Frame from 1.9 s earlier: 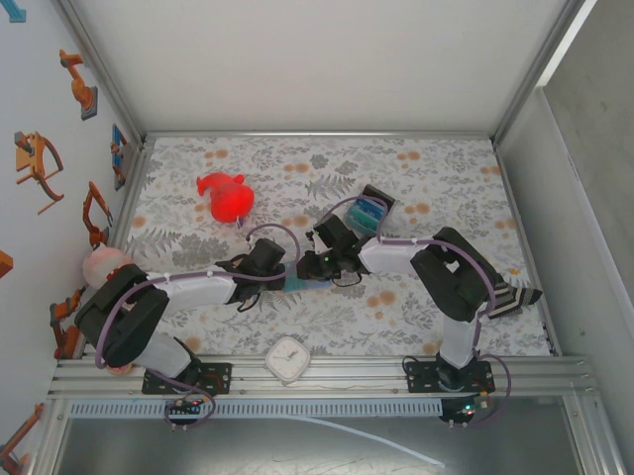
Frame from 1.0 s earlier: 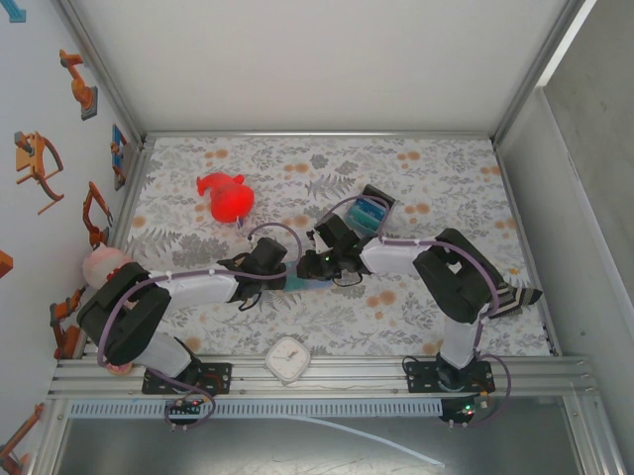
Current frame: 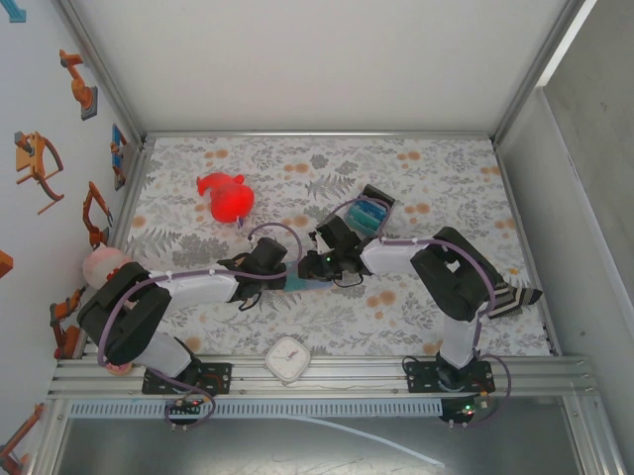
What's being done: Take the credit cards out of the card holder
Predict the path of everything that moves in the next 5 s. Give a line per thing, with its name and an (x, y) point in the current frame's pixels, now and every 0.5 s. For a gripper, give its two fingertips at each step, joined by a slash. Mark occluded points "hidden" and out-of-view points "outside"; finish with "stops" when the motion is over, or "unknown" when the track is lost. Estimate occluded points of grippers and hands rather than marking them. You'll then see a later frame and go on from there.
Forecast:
teal credit card: (295, 275) (294, 275) (294, 275) (294, 275) (298, 274) (302, 273) (304, 273) (305, 273) (306, 272) stops
robot's left gripper: (266, 272)/(280, 272) (265, 271)/(278, 272) (264, 272)/(278, 273) (264, 272)/(278, 272) (265, 272)/(279, 273) (262, 270)/(282, 272) (266, 263)/(295, 267) (266, 268)/(294, 273) stops
robot's right gripper: (299, 274)/(304, 275) (298, 274)/(301, 274) (299, 273)/(299, 273) (300, 273)/(300, 273) (306, 271)/(306, 271) (313, 272)/(313, 272) (313, 272)/(313, 272) (317, 270)/(317, 270) (313, 268)/(315, 268) stops

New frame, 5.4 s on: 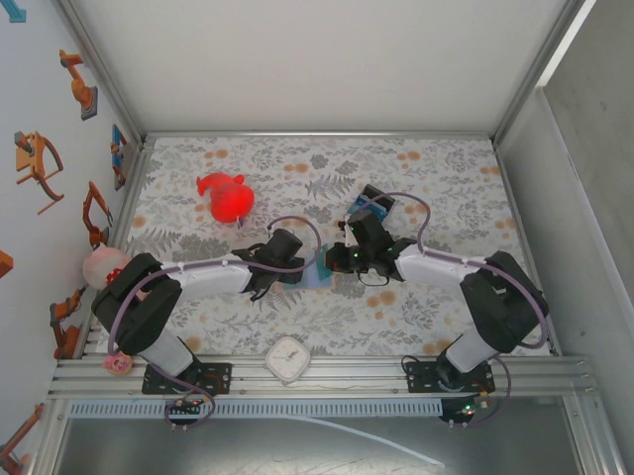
teal credit card: (323, 262) (348, 232) (362, 213) (364, 214) (363, 216) (361, 219) stops
robot's left gripper: (271, 260)/(296, 266) (266, 244)/(299, 252) (250, 238)/(285, 245) (243, 240)/(278, 245) (240, 239)/(276, 243) (237, 238)/(272, 241) (232, 239)/(267, 239) (212, 247)/(247, 238) (188, 263)/(222, 247) (175, 270)/(208, 250) (174, 271)/(207, 252)
robot's right gripper: (326, 262)/(326, 262) (351, 232)/(351, 232) (368, 214)/(368, 214) (367, 209)/(367, 209) (366, 212)/(366, 212) (363, 220)/(364, 219) (364, 213)/(371, 207) (335, 239)/(345, 233) (284, 271)/(300, 262) (280, 282)/(295, 272) (284, 282)/(297, 275)

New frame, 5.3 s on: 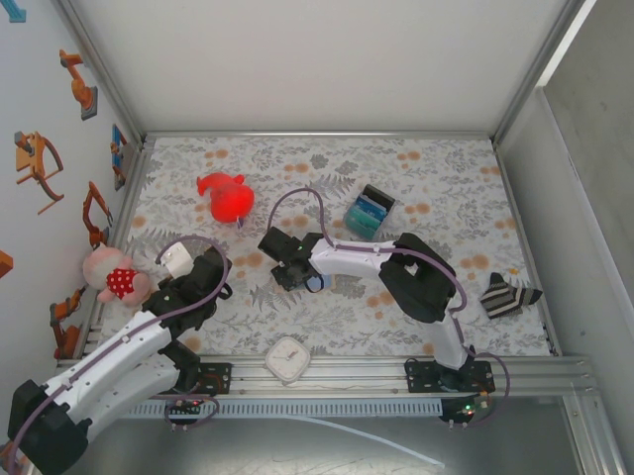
robot's left gripper: (173, 272)/(206, 252) (173, 271)/(206, 252) (191, 257)/(226, 245) (225, 247)/(261, 245) (247, 257)/(282, 259) (254, 261)/(288, 265) (252, 259)/(285, 264) (256, 251)/(290, 257) (261, 261)/(293, 267) stops
robot's right gripper: (287, 279)/(293, 276) (293, 272)/(293, 271) (302, 266)/(304, 265) (316, 264)/(321, 263) (328, 266)/(337, 264) (336, 266)/(345, 265) (337, 274)/(342, 273) (337, 266)/(343, 266) (320, 263)/(324, 263) (311, 265)/(315, 266) (310, 267)/(313, 268)

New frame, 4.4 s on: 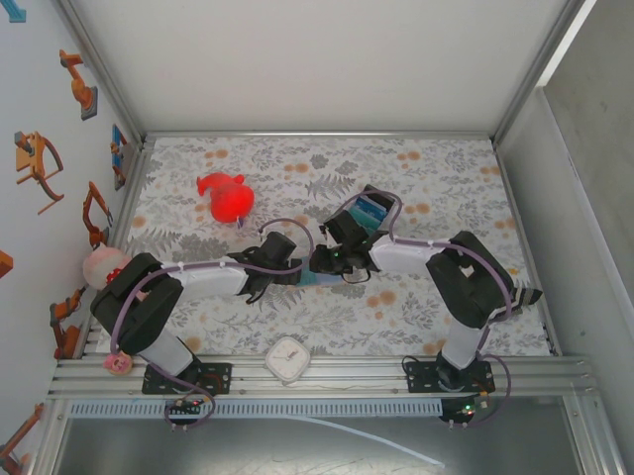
teal credit card: (306, 270) (306, 270) (306, 270) (306, 269) (308, 269) (309, 269) (309, 269) (311, 269) (314, 269) stops
robot's right gripper: (311, 267)/(315, 267) (310, 267)/(313, 268) (310, 267)/(311, 268) (309, 265)/(310, 265) (311, 265)/(311, 265) (316, 266)/(316, 266) (316, 264)/(316, 265) (318, 265)/(318, 265) (321, 264)/(321, 264) (327, 265)/(327, 265) (328, 267)/(328, 267)

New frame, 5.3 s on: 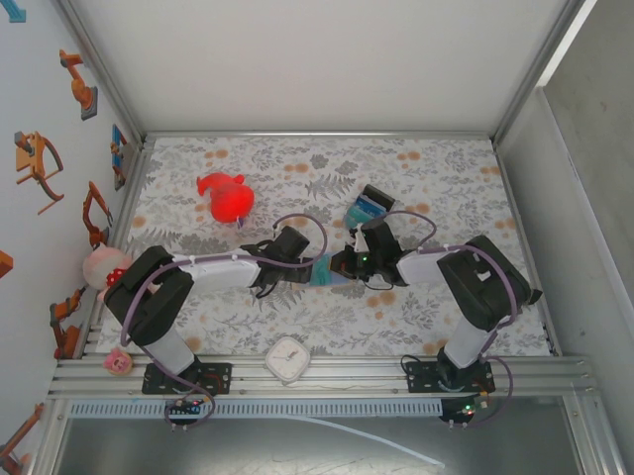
teal credit card: (320, 269) (322, 269) (323, 267) (336, 254) (350, 235) (363, 216) stops
robot's left gripper: (272, 260)/(304, 267) (273, 261)/(304, 269) (273, 261)/(305, 268) (272, 257)/(303, 266) (270, 250)/(300, 262) (264, 242)/(297, 254) (259, 243)/(293, 254) (257, 243)/(291, 253) (254, 240)/(288, 250) (240, 237)/(275, 244) (199, 236)/(237, 234)
robot's right gripper: (329, 267)/(329, 267) (329, 264)/(331, 265) (321, 265)/(322, 265) (340, 249)/(340, 249) (363, 218)/(363, 218) (367, 210)/(367, 210) (364, 212)/(364, 212) (364, 218)/(364, 218) (362, 220)/(366, 216) (374, 213)/(381, 207) (402, 217)/(417, 212)

